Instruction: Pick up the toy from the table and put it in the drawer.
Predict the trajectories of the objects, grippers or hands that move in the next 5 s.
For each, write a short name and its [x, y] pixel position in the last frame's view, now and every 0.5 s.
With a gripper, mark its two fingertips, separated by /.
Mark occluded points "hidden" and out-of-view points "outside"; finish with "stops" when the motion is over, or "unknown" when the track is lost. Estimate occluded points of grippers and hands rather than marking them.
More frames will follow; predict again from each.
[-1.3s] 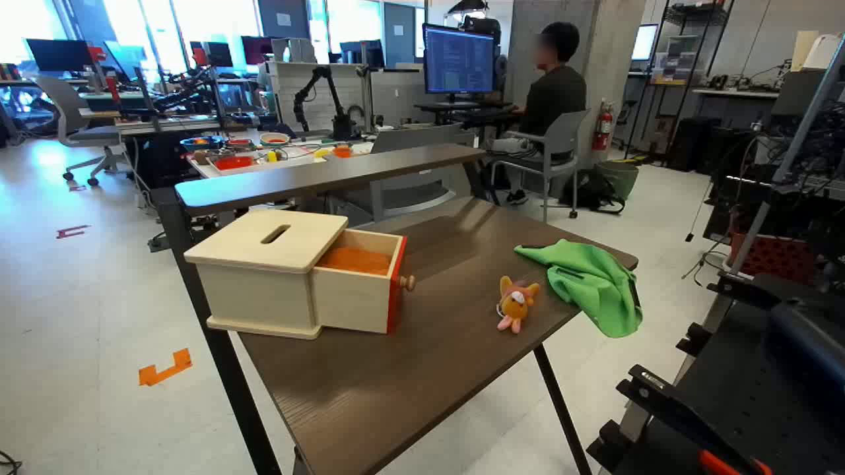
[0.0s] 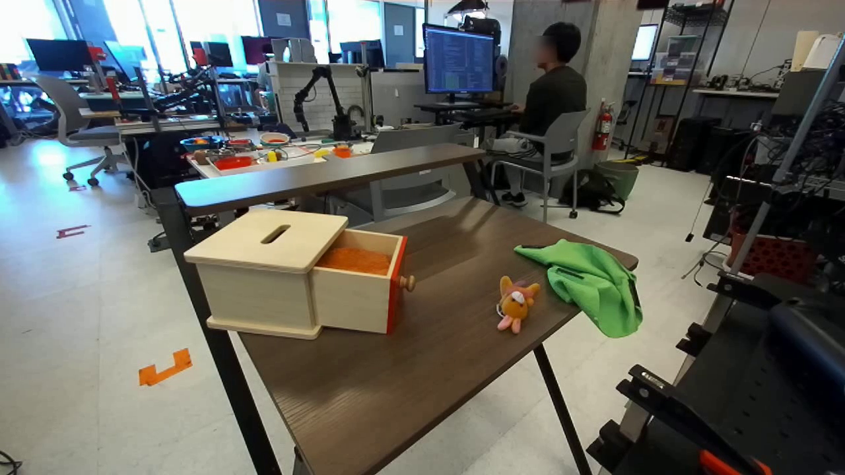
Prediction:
orange and pink plush toy: [516, 303] [516, 303] [516, 303] [516, 303] [516, 303] [512, 299] [504, 293] [473, 267] [416, 226] [384, 234] [370, 255]
gripper: [651, 6]/outside [559, 153]/[500, 159] [538, 235]/[483, 245] [542, 275]/[490, 287] [556, 290]/[504, 304] [533, 302]/[490, 309] [517, 308]/[503, 310] [482, 275]/[473, 275] [416, 231]/[406, 231] [387, 235]/[377, 235] [370, 258]/[360, 258]

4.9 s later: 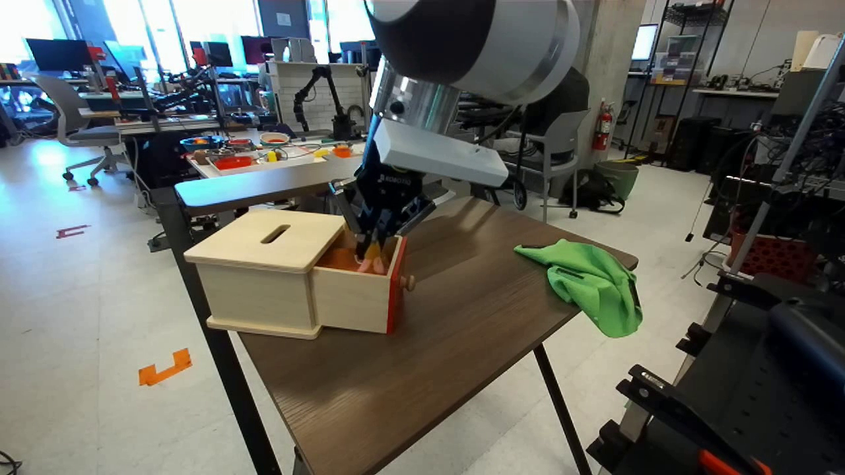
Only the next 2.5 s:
gripper: [373, 255]/[362, 255] [376, 259]/[342, 258] [383, 256]/[335, 254] [381, 256]/[337, 255] [375, 258]/[343, 257] [377, 244]/[336, 242]

